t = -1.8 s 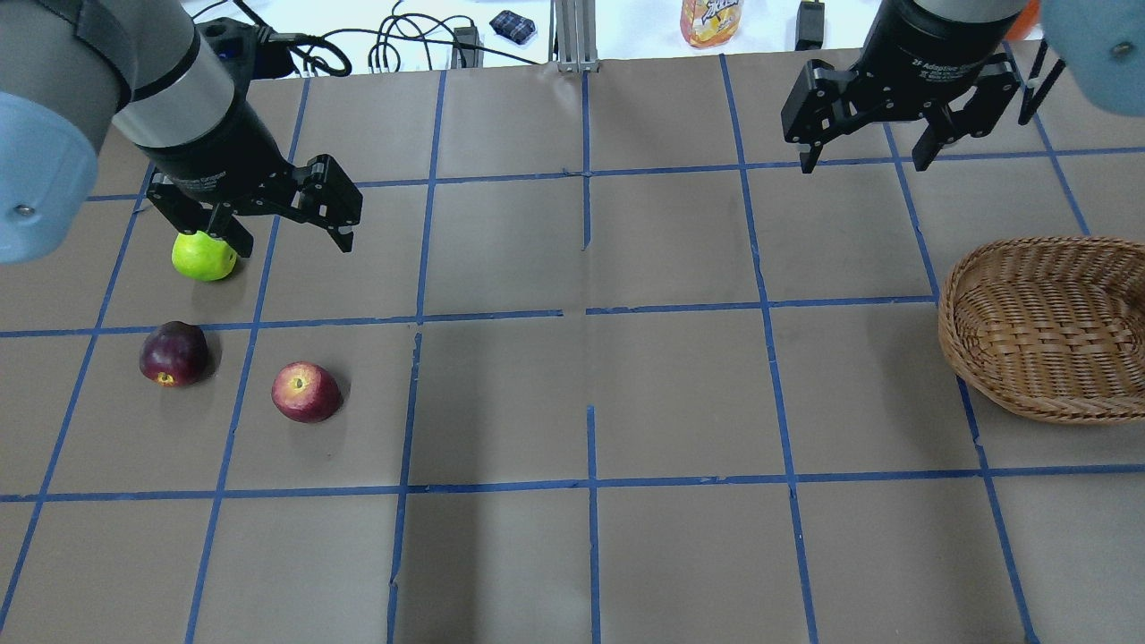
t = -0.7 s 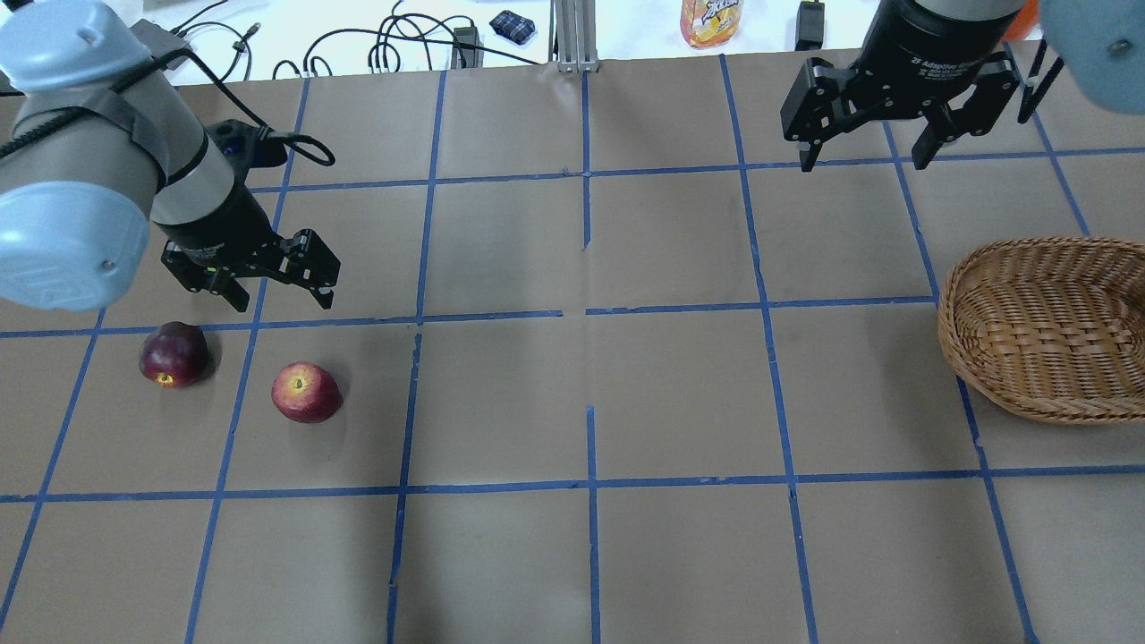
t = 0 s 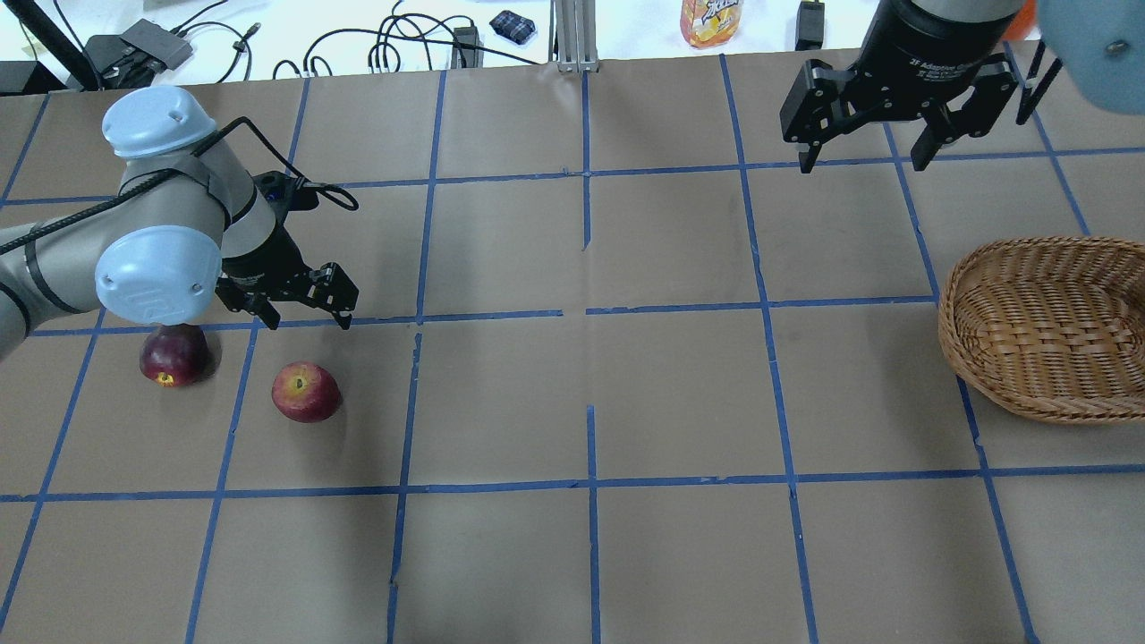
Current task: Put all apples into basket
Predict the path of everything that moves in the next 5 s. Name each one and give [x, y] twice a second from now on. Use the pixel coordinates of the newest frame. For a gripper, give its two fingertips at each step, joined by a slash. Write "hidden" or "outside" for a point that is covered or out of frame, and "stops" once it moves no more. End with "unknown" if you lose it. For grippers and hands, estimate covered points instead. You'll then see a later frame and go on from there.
red apple: [306, 392] [306, 392] [305, 392] [303, 389] [360, 353] [488, 320] [581, 321] [592, 322] stops
robot's left gripper: [281, 325]/[346, 324] [265, 347]/[331, 349] [273, 371]/[338, 372] [271, 390]/[333, 385] [308, 358]/[358, 352] [479, 309]/[530, 299] [560, 320]/[612, 307] [499, 275]/[561, 262] [270, 272]/[332, 273] [144, 309]/[200, 315] [142, 357]/[196, 364]
robot's right gripper: [807, 165]/[910, 164] [808, 164]/[911, 163] [808, 164]/[911, 163] [806, 165]/[909, 164] [808, 168]/[911, 167] [808, 169]/[910, 167] [809, 171]/[910, 170] [797, 169]/[896, 169] [640, 191]/[717, 190] [571, 259]/[640, 263] [564, 302]/[627, 305]

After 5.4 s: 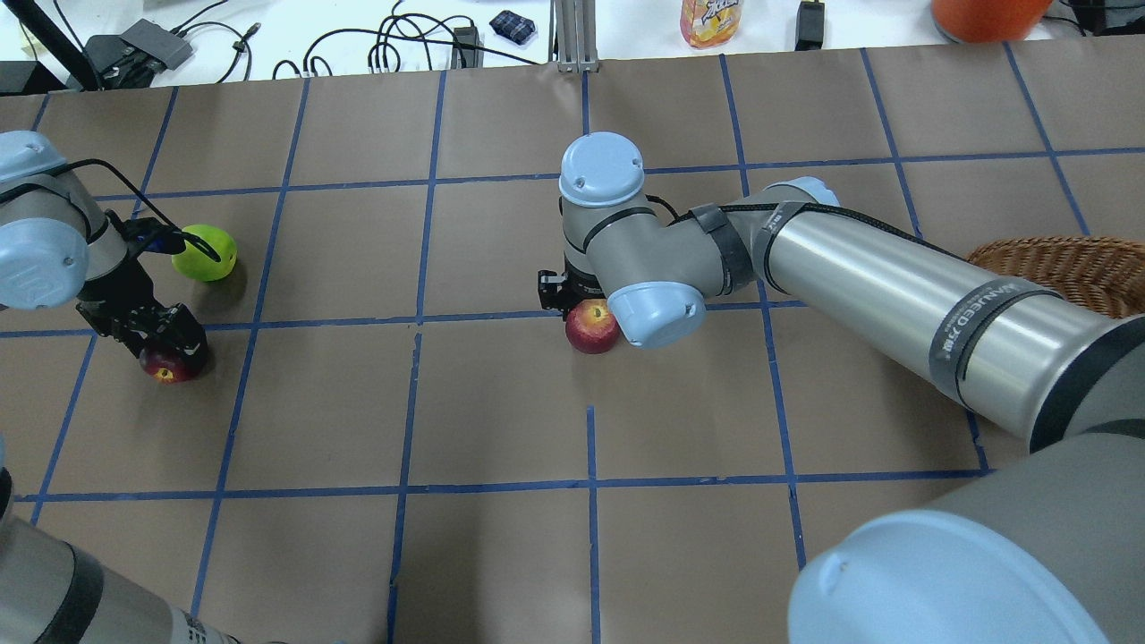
red apple: [592, 322] [758, 302] [923, 282] [1089, 262] [1130, 299] [1136, 316] [1136, 317] [1136, 317] [1136, 317] hidden hidden
dark purple apple: [175, 354] [300, 335] [424, 316] [548, 297] [572, 288] stops
robot's left gripper: [146, 355]/[197, 362] [160, 325]/[207, 334] [332, 306]/[381, 308] [523, 301]/[574, 294] [549, 296]/[608, 283] [399, 242]/[463, 233] [203, 231]/[266, 235] [154, 203]/[215, 216] [165, 226]/[223, 238] [170, 241]/[228, 250] [174, 244]/[232, 253]
robot's right gripper: [566, 313]/[624, 313] [598, 281]/[650, 282] [835, 221]/[895, 217] [1063, 241]/[1124, 233] [1116, 292]/outside [1123, 289]/outside [1074, 237]/[1140, 224] [868, 207]/[936, 190] [658, 203]/[729, 201] [544, 243]/[608, 247] [547, 273]/[609, 271]

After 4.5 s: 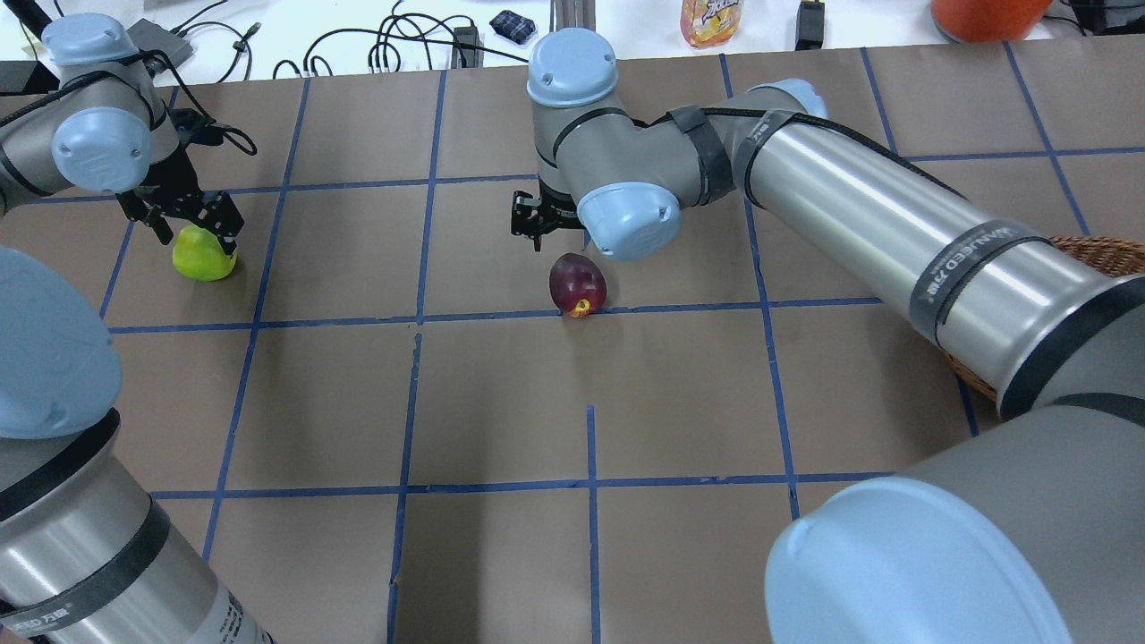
dark purple apple: [578, 284] [578, 284] [581, 285] [688, 218] [917, 202] [1033, 249] [1100, 311] [1090, 317] [1081, 323] stops
green apple: [204, 252] [204, 252] [204, 252] [204, 252] [203, 244] [301, 234] [430, 226] [489, 244] [548, 263] [596, 277] [596, 277]
robot's left gripper: [171, 242]/[229, 251] [174, 244]/[232, 253] [174, 245]/[232, 253] [175, 246]/[233, 255] [183, 233]/[232, 244] [209, 214]/[252, 225] [415, 218]/[461, 216] [563, 253]/[607, 233] [562, 278]/[618, 250] [535, 243]/[594, 209] [367, 222]/[442, 200]
robot's right gripper: [543, 245]/[607, 249] [548, 275]/[610, 273] [556, 284]/[607, 277] [643, 215]/[700, 212] [890, 187]/[954, 179] [1060, 261]/[1124, 251] [1075, 312]/[1140, 299] [1077, 293]/outside [1018, 229]/[1094, 223] [822, 187]/[902, 191] [626, 203]/[698, 215]

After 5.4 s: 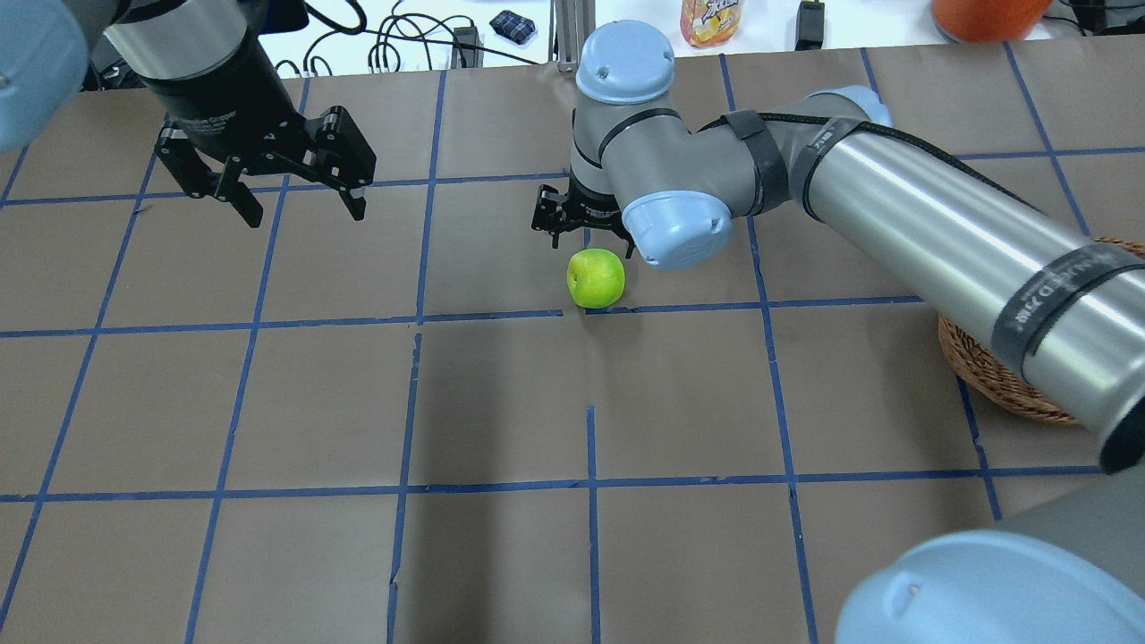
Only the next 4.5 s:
green apple: [596, 277] [596, 277] [628, 260] [754, 215] [951, 250] [1030, 295] [1005, 308] [993, 304] stops
robot's left gripper: [266, 220]/[359, 212] [231, 209]/[328, 218] [228, 192]/[323, 207] [232, 195]/[326, 208] [233, 195]/[327, 208] stops
robot's right gripper: [561, 241]/[627, 251] [568, 271]/[628, 276] [577, 259]/[628, 263] [724, 208]/[777, 208] [942, 248]/[999, 238] [1015, 295]/[1072, 289] [1045, 260]/[1125, 250] [1047, 161]/[1141, 149] [829, 159]/[928, 157] [774, 172]/[874, 170]

